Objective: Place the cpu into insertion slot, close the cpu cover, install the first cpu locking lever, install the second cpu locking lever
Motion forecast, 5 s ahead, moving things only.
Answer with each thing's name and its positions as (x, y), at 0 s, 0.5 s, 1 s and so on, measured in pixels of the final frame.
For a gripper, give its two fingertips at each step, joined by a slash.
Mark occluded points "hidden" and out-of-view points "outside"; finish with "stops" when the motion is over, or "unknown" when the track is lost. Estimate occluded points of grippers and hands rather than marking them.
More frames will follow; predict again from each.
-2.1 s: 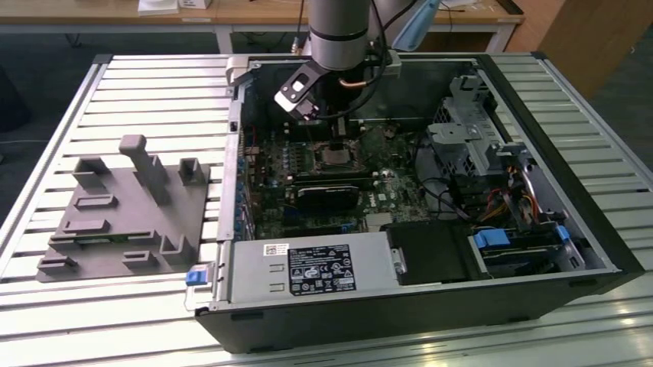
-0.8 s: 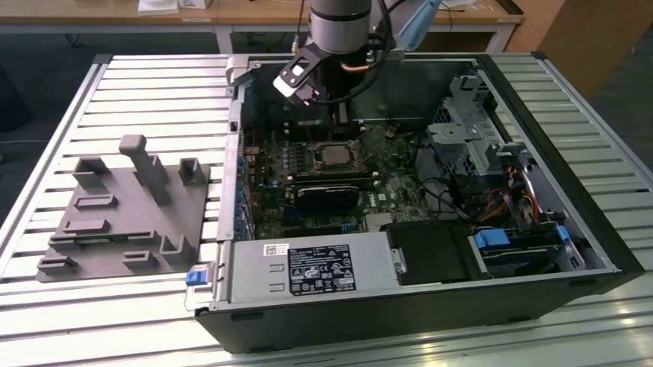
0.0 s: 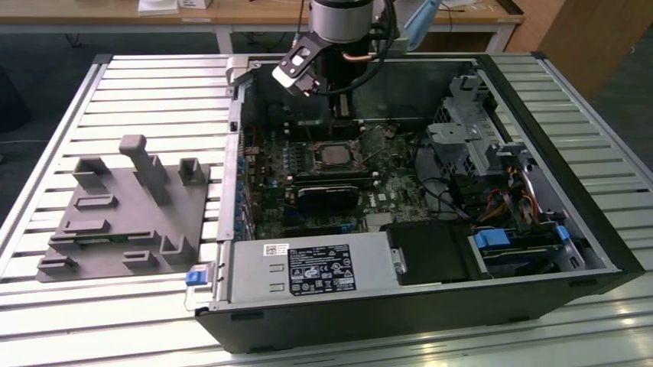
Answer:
gripper: (338, 141)/(338, 140) (340, 142)/(340, 141) (344, 140)/(344, 140) (345, 138)/(345, 137) (351, 137)/(351, 136) (358, 137)/(358, 136) (361, 137)/(361, 136) (361, 137)/(361, 136) (364, 137)/(364, 136) (369, 137)/(369, 136) (374, 136)/(374, 136)

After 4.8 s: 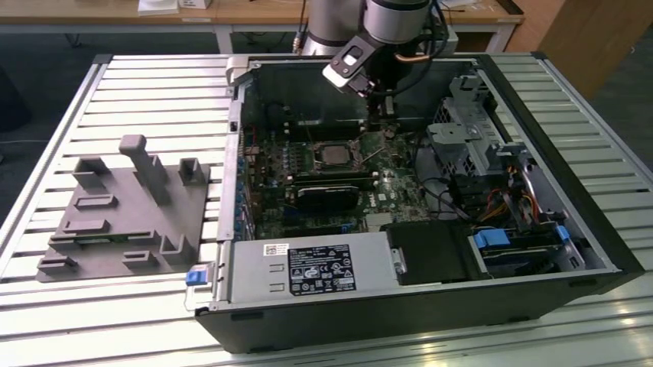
gripper: (372, 136)/(372, 136) (376, 136)/(376, 136) (380, 136)/(380, 136) (383, 137)/(383, 136) (386, 137)/(386, 137) (388, 136)/(388, 136) (390, 136)/(390, 136) (392, 137)/(392, 136) (392, 139)/(392, 139) stops

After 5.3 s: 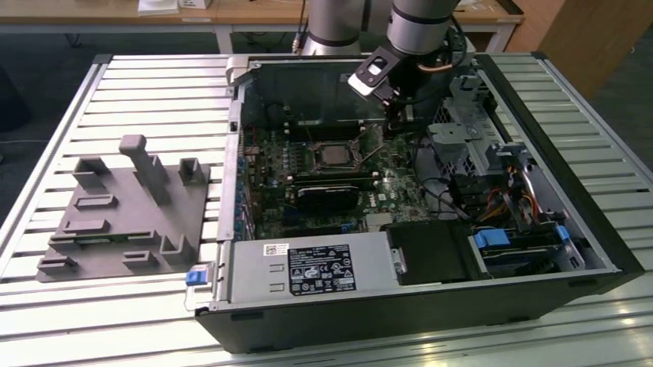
metal CPU locking lever: (371, 155) (370, 154) (368, 153) (366, 152) (363, 151) (361, 150) (359, 150) (357, 150) (356, 150) stops
gripper: (388, 141)/(388, 140) (386, 141)/(386, 141) (382, 141)/(382, 141) (378, 142)/(378, 141) (374, 142)/(374, 141) (371, 142)/(371, 142) (368, 143)/(368, 142) (366, 143)/(366, 142) (364, 143)/(364, 143) (361, 144)/(361, 143) (358, 144)/(358, 144)

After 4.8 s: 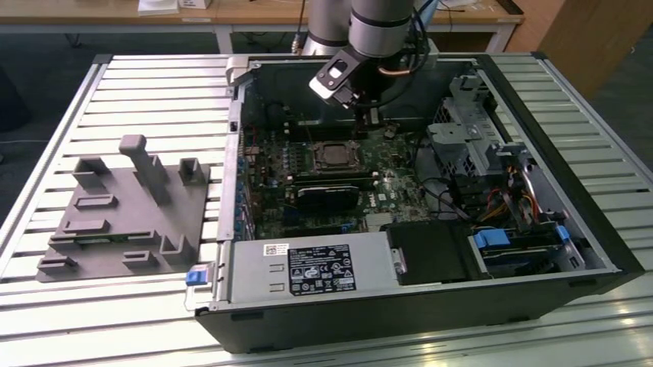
gripper: (359, 144)/(359, 143) (357, 145)/(356, 144) (353, 145)/(353, 145) (349, 146)/(349, 145) (344, 146)/(344, 145) (339, 146)/(339, 146) (337, 147)/(337, 146) (336, 147)/(336, 146) (336, 146)/(336, 145) stops

